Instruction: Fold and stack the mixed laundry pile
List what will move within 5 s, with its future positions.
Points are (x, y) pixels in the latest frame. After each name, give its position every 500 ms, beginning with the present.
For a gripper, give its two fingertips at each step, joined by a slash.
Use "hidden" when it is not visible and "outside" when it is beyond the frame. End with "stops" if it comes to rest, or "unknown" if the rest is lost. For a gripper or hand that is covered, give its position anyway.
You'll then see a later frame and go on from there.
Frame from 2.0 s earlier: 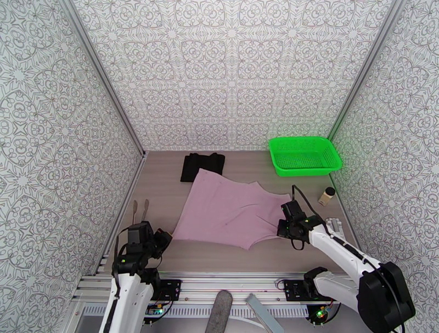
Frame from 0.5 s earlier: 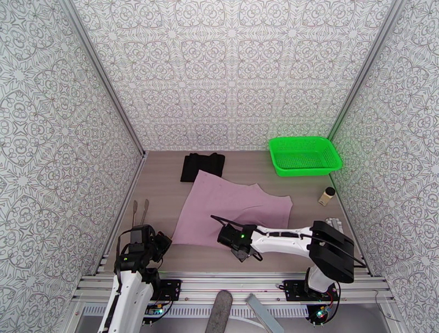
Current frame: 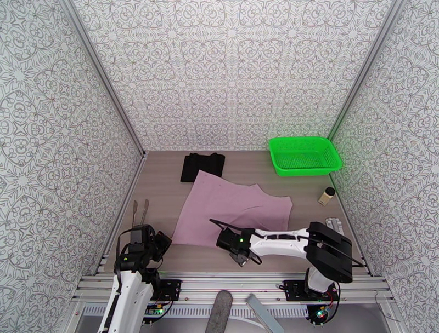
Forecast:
left gripper: (170, 243)/(171, 243) (173, 231)/(175, 232) (176, 219)/(178, 220) (182, 210)/(183, 211) (190, 204)/(191, 205) (191, 200)/(194, 202) (189, 201)/(195, 204) (185, 215)/(190, 219) (184, 221)/(186, 222) (178, 232)/(180, 233) (179, 215)/(183, 216)
right gripper: (232, 254)/(233, 253) (234, 249)/(235, 248) (236, 244)/(237, 242) (237, 240)/(239, 239) (238, 239)/(239, 237) (240, 238)/(242, 235) (242, 238)/(247, 233) (245, 240)/(249, 236) (244, 240)/(246, 238) (246, 238)/(247, 236) (247, 234)/(249, 231)

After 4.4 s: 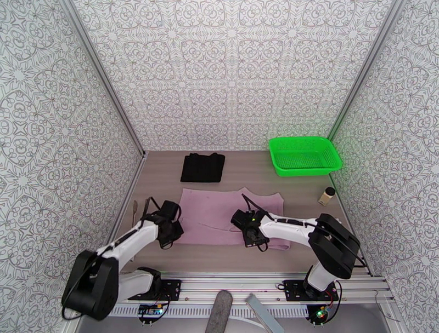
left gripper: (178, 235)/(180, 236) (179, 218)/(183, 219) (180, 201)/(186, 202) (181, 188)/(188, 189) (182, 188)/(188, 189) (182, 189)/(187, 190) (184, 189)/(186, 190) (184, 191)/(186, 191) (184, 192)/(185, 193) (181, 195)/(182, 196) (180, 205)/(181, 206)
right gripper: (246, 238)/(247, 237) (247, 235)/(249, 232) (248, 231)/(251, 227) (248, 227)/(252, 221) (244, 214)/(250, 210) (239, 192)/(244, 190) (241, 190)/(243, 190) (243, 192)/(245, 192) (246, 195)/(247, 194) (248, 200)/(249, 199) (248, 208)/(249, 208)

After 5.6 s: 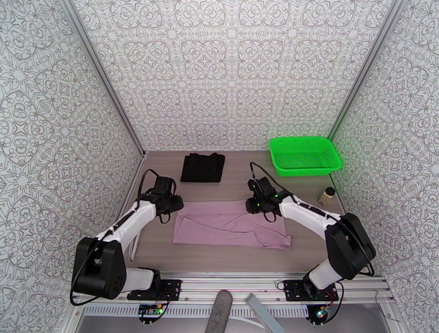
pink shirt: (231, 224) (231, 224) (231, 224) (232, 224) (236, 221) (241, 219) (248, 217) stops
left gripper: (178, 208)/(183, 210) (177, 201)/(183, 204) (177, 195)/(183, 197) (177, 191)/(182, 194) (177, 198)/(182, 202) (178, 205)/(184, 209) (189, 210)/(194, 213) (191, 207)/(197, 210) (193, 203)/(200, 207) stops
right gripper: (247, 211)/(250, 208) (253, 213)/(256, 210) (258, 215)/(263, 213) (264, 216)/(268, 213) (268, 210)/(271, 209) (273, 205)/(275, 204) (279, 203)/(283, 201) (236, 221)/(240, 218) (193, 239)/(197, 234) (184, 242)/(189, 236) (181, 241)/(185, 237)

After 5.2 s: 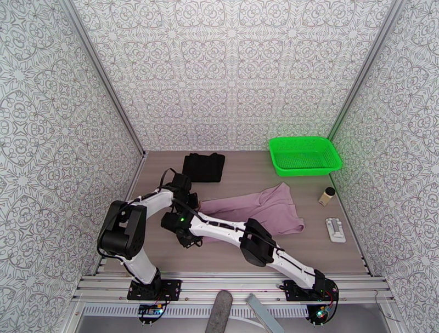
pink shirt: (248, 217) (248, 217) (252, 216) (256, 214) (259, 213) (261, 214) (263, 214) (263, 214) (263, 214) (261, 217) (257, 220)
left gripper: (197, 206)/(199, 207) (198, 206)/(199, 207) (207, 199)/(208, 200) (216, 193)/(218, 193) (226, 188)/(228, 189) (237, 193)/(240, 194) (242, 193)/(247, 194) (238, 190)/(244, 192) (232, 204)/(236, 205) (229, 198)/(233, 199) (227, 186)/(232, 188)
right gripper: (182, 240)/(185, 237) (182, 239)/(184, 238) (194, 236)/(196, 234) (206, 232)/(207, 231) (219, 230)/(220, 228) (236, 230)/(238, 228) (249, 228)/(252, 225) (253, 226)/(257, 221) (247, 227)/(249, 225) (244, 217)/(248, 215) (243, 204)/(248, 201)

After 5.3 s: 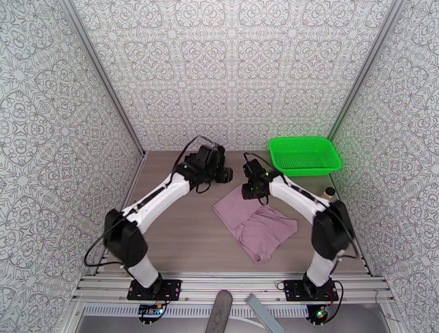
pink shirt: (255, 223) (255, 223) (247, 221) (243, 219) (240, 217) (237, 214) stops
left gripper: (226, 179)/(232, 181) (223, 205)/(228, 207) (229, 193)/(231, 194) (223, 200)/(226, 202) (215, 214)/(218, 217) (206, 229)/(211, 233) (207, 233)/(209, 239) (209, 236)/(209, 243) (213, 238)/(211, 244) (215, 238)/(214, 241) (215, 238)/(215, 239)
right gripper: (242, 196)/(248, 193) (241, 191)/(245, 189) (246, 190)/(248, 189) (247, 197)/(249, 195) (247, 207)/(250, 203) (246, 217)/(250, 211) (248, 226)/(251, 220) (248, 232)/(252, 225) (249, 232)/(252, 225) (250, 233)/(253, 226) (248, 226)/(252, 220)

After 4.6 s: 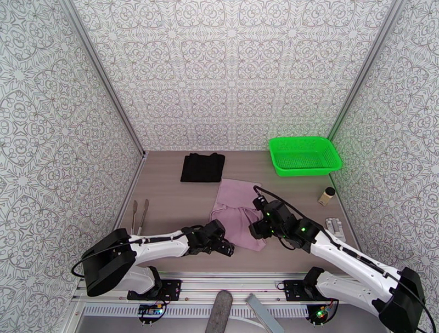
pink shirt: (237, 214) (237, 215) (237, 216) (237, 216) (237, 217) (237, 217) (236, 213) (236, 210) (237, 207) (236, 204) (233, 201)
left gripper: (215, 238)/(214, 240) (215, 238)/(215, 239) (214, 238)/(214, 239) (213, 238)/(213, 240) (213, 239)/(213, 240) (213, 241)/(213, 242) (214, 232)/(214, 233) (216, 214)/(217, 216) (218, 197)/(219, 199) (219, 186)/(219, 187) (217, 182)/(217, 184)
right gripper: (250, 233)/(253, 226) (250, 229)/(254, 222) (259, 241)/(261, 235) (257, 245)/(261, 240) (256, 245)/(258, 243) (255, 242)/(257, 241) (254, 227)/(254, 226) (253, 217)/(254, 216) (252, 206)/(253, 205) (251, 199)/(251, 198) (248, 198)/(248, 197)

